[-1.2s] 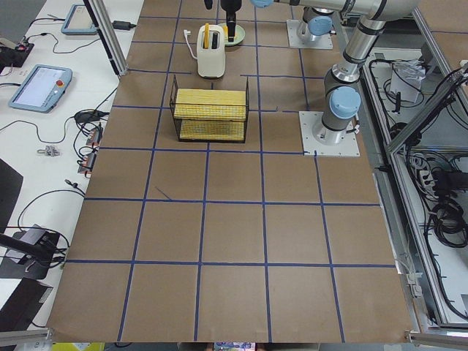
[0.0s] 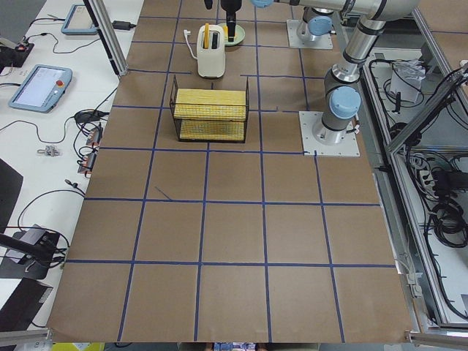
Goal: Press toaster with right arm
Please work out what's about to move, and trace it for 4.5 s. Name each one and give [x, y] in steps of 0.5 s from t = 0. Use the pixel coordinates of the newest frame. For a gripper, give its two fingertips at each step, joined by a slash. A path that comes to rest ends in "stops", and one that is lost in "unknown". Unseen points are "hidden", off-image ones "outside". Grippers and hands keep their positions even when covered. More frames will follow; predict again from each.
left gripper: outside [216, 4]/[218, 4] [213, 10]/[214, 10] [210, 20]/[212, 20] [211, 29]/[212, 29] [212, 28]/[214, 28] [214, 19]/[216, 19] [216, 11]/[217, 11] outside outside

